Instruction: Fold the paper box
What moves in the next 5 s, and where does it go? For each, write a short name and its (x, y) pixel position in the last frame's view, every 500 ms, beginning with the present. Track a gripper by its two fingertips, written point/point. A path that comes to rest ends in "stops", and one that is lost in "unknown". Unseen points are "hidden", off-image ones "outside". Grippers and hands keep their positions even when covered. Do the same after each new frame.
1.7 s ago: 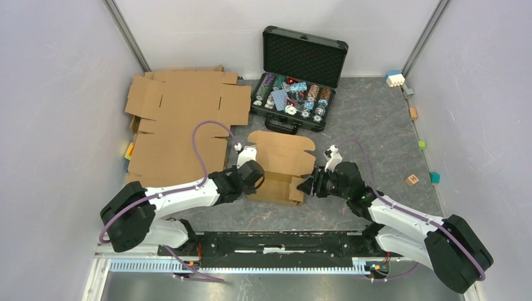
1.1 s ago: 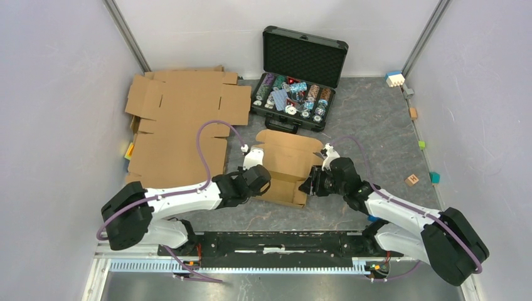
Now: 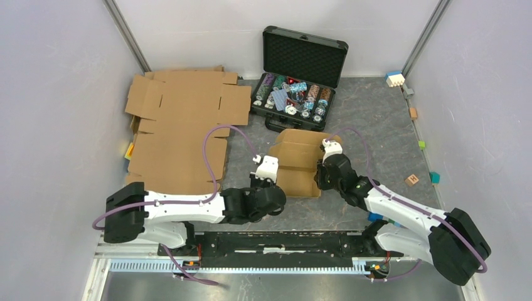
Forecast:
brown cardboard box: (301, 163) (303, 160) (296, 168) (289, 162) (288, 160) (293, 165) (293, 170) (291, 176) (292, 175) stops
robot's left gripper: (269, 179)/(269, 179) (273, 179)/(273, 179) (268, 181)/(275, 182) (255, 179)/(270, 180) (260, 182)/(275, 184) (268, 186)/(269, 186) (262, 186)/(262, 186) (258, 184)/(266, 186) (260, 183)/(260, 183) stops
robot's right gripper: (316, 177)/(318, 176) (317, 172)/(327, 170) (308, 176)/(329, 171) (311, 179)/(331, 173) (308, 181)/(327, 174) (307, 181)/(326, 172) (307, 180)/(325, 171) (304, 193)/(321, 185) (304, 193)/(321, 185) (305, 191)/(322, 183) (305, 196)/(322, 190)

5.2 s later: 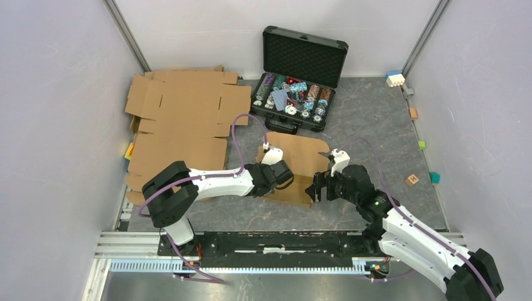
brown cardboard box: (294, 168) (293, 168) (292, 169) (290, 170) (289, 171) stops
robot's left gripper: (262, 183)/(264, 183) (260, 181)/(273, 184) (251, 162)/(268, 163) (254, 156)/(266, 155) (264, 157)/(264, 157) stops
robot's right gripper: (306, 190)/(324, 183) (306, 190)/(322, 183) (307, 194)/(323, 187) (308, 195)/(324, 188) (308, 195)/(325, 187) (307, 177)/(326, 167) (309, 171)/(328, 163) (308, 163)/(324, 157) (310, 164)/(318, 161) (309, 167)/(323, 163) (310, 169)/(317, 167)

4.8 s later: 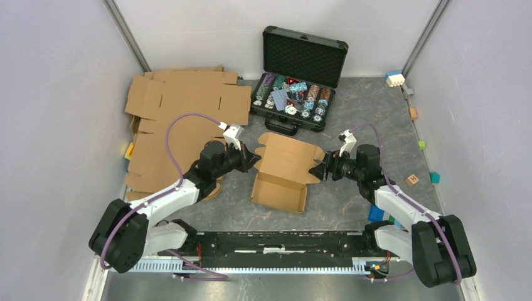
brown cardboard box: (285, 171) (286, 170) (287, 169) (288, 167) (288, 163) (288, 160) (291, 162) stops
robot's left gripper: (260, 156)/(260, 156) (261, 157)/(261, 157) (262, 155)/(263, 155) (260, 155)/(260, 155) (258, 152)/(258, 152) (262, 147)/(262, 147) (266, 151)/(266, 151) (268, 155)/(268, 155) stops
robot's right gripper: (309, 170)/(321, 166) (313, 167)/(314, 167) (313, 155)/(313, 154) (309, 156)/(310, 156) (307, 147)/(307, 147) (310, 141)/(310, 141) (312, 147)/(314, 146) (308, 150)/(319, 147) (309, 164)/(324, 159) (313, 154)/(320, 152) (319, 152)/(319, 152)

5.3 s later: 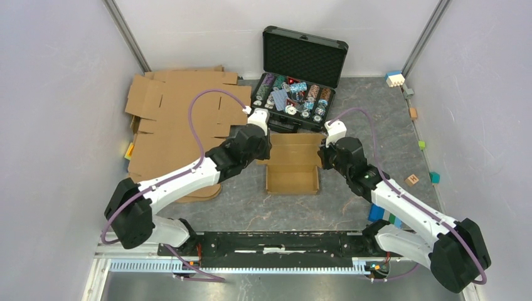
brown cardboard box: (292, 162) (293, 162) (292, 162) (291, 162) (291, 162) (290, 162) (291, 156) (292, 150) (293, 148) (293, 152) (292, 154)
robot's left gripper: (267, 145)/(271, 145) (257, 152)/(266, 154) (254, 147)/(263, 149) (260, 149)/(263, 150) (261, 152)/(263, 153) (261, 153)/(261, 153) (262, 146)/(262, 146) (265, 140)/(265, 140) (267, 137)/(267, 137) (268, 141)/(268, 141) (266, 144)/(266, 144)
robot's right gripper: (319, 151)/(319, 151) (319, 150)/(319, 150) (319, 150)/(319, 150) (318, 150)/(318, 150) (318, 150)/(318, 150) (317, 150)/(317, 150) (315, 141)/(315, 141) (318, 139)/(318, 139) (318, 138)/(318, 138) (318, 142)/(318, 142) (317, 147)/(317, 147)

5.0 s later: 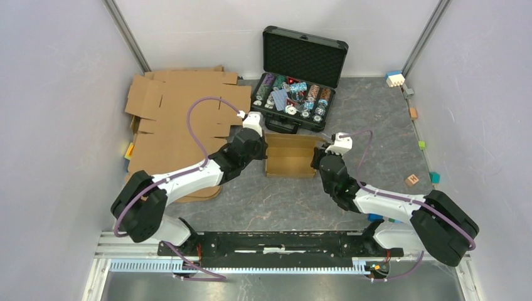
brown cardboard box: (292, 155) (291, 160) (291, 162) (291, 165) (291, 167) (291, 168) (290, 169) stops
robot's left gripper: (266, 144)/(266, 144) (266, 149)/(266, 149) (267, 152)/(267, 152) (268, 154)/(268, 154) (265, 155)/(265, 155) (266, 156)/(266, 156) (265, 162)/(265, 162) (257, 174)/(261, 176) (252, 172)/(259, 174) (252, 165)/(262, 167) (265, 157)/(272, 159)
robot's right gripper: (317, 147)/(317, 147) (318, 151)/(318, 151) (319, 154)/(319, 154) (320, 158)/(327, 158) (315, 165)/(333, 161) (307, 158)/(326, 150) (293, 158)/(307, 150) (295, 173)/(305, 165) (292, 177)/(299, 170) (290, 184)/(297, 176) (290, 182)/(299, 173)

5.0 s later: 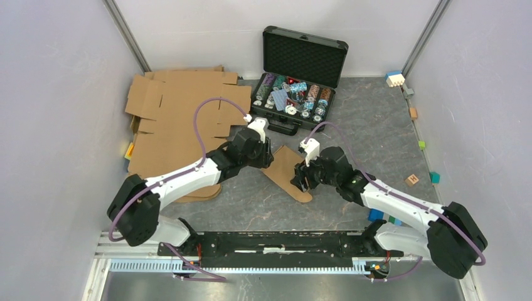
brown cardboard box: (289, 173) (290, 173) (292, 172) (292, 172) (292, 172) (292, 172) (292, 172) (293, 169) (295, 167) (297, 166) (300, 165)
robot's left gripper: (265, 156)/(272, 158) (264, 158)/(271, 160) (265, 157)/(271, 159) (256, 156)/(264, 158) (256, 180)/(256, 180) (272, 193)/(272, 193) (277, 191)/(277, 191) (287, 179)/(287, 179) (290, 177)/(290, 177) (290, 177)/(290, 177) (294, 172)/(294, 172)
robot's right gripper: (291, 181)/(300, 172) (295, 183)/(311, 169) (291, 178)/(307, 164) (292, 178)/(308, 163) (301, 156)/(306, 153) (300, 159)/(312, 154) (300, 159)/(307, 156) (298, 158)/(302, 157) (299, 159)/(303, 157) (300, 159)/(304, 158) (305, 155)/(307, 155)

